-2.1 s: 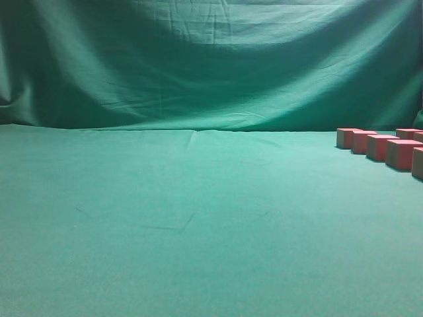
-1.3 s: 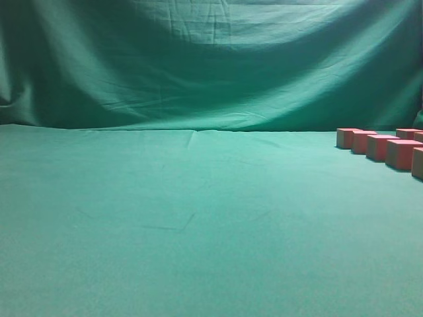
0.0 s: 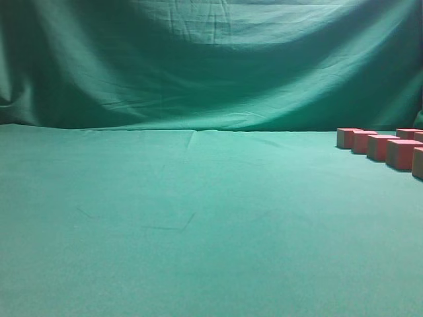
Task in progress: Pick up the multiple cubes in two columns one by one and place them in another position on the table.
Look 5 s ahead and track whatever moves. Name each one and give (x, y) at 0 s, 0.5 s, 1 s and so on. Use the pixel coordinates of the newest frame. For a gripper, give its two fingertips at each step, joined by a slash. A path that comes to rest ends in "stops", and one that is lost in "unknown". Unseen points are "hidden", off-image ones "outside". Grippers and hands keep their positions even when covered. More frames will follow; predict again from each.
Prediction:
pink cube with pale top: (420, 163) (420, 163) (420, 163) (420, 163) (420, 163) (420, 163) (420, 163) (416, 162) (353, 122) (290, 87) (264, 142)
black gripper: outside outside outside outside outside (403, 143)/(422, 138) (401, 171)/(422, 164) (414, 168)/(421, 163) (347, 127)/(360, 122) (282, 91)/(301, 86) (256, 147)/(274, 141)

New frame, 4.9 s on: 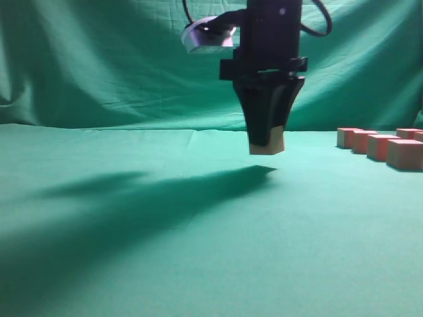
pink cube with pale top: (266, 140) (256, 147) (258, 149) stops
black gripper: (259, 145)/(276, 139) (248, 151)/(266, 146) (249, 153)/(268, 147) (249, 154)/(268, 149) (247, 154)/(267, 149) (247, 154)/(267, 149) (247, 154)/(267, 149) (247, 154)/(267, 149) (237, 156)/(278, 146) (247, 143)/(291, 128) (243, 23)/(290, 18)

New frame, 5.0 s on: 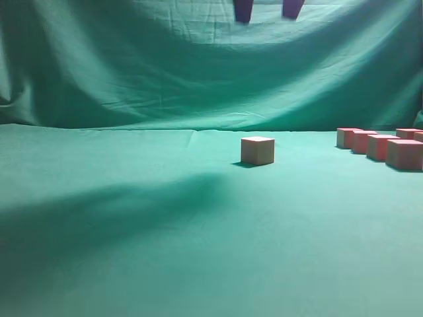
pink cube: hidden hidden hidden hidden hidden hidden (405, 46) (259, 45) (215, 93) (212, 124) (223, 135)
black gripper: (243, 23)/(290, 18) outside outside outside outside outside (379, 57)/(406, 52) (241, 56)/(262, 50) (203, 103)/(219, 98) (201, 136)/(216, 130) (213, 146)/(226, 140)

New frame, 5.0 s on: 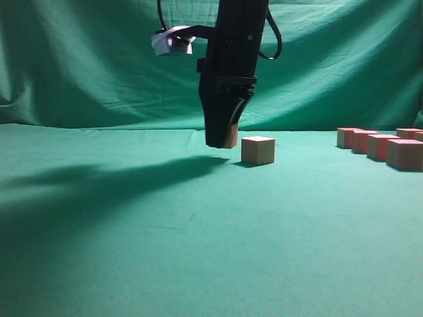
pink cube: (224, 135) (219, 142) (219, 143) (219, 144) stops
black gripper: (214, 147)/(227, 141) (209, 153)/(223, 146) (209, 154)/(223, 147) (210, 154)/(223, 148) (211, 156)/(224, 149) (212, 157)/(225, 151) (215, 157)/(227, 151) (215, 157)/(227, 151) (213, 157)/(225, 151) (212, 158)/(225, 151) outside

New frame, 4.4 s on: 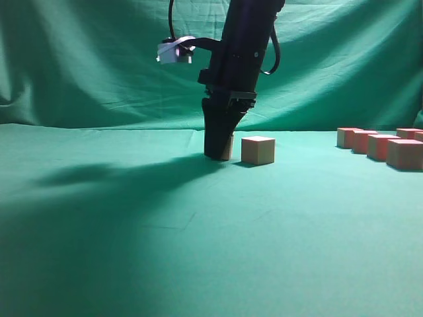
pink cube: (405, 155) (405, 155) (405, 155) (405, 155) (405, 155) (405, 155) (396, 149) (345, 112) (295, 75) (179, 34) (172, 91)
black gripper: (212, 158)/(225, 151) outside outside outside outside outside (379, 137)/(415, 135) (326, 108)/(362, 104) (272, 79)/(309, 72) (155, 40)/(193, 37) (153, 101)/(184, 98)

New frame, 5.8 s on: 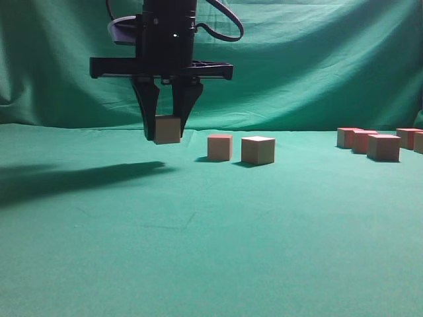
pink cube: (167, 129) (178, 141) (179, 144) (180, 147) stops
black gripper: (150, 140)/(178, 137) (162, 152)/(190, 148) (164, 155)/(192, 152) (165, 158)/(193, 154) (165, 159)/(194, 155) (160, 158)/(195, 154) (156, 153)/(196, 148) (156, 94)/(194, 91) (152, 13)/(192, 15) outside outside

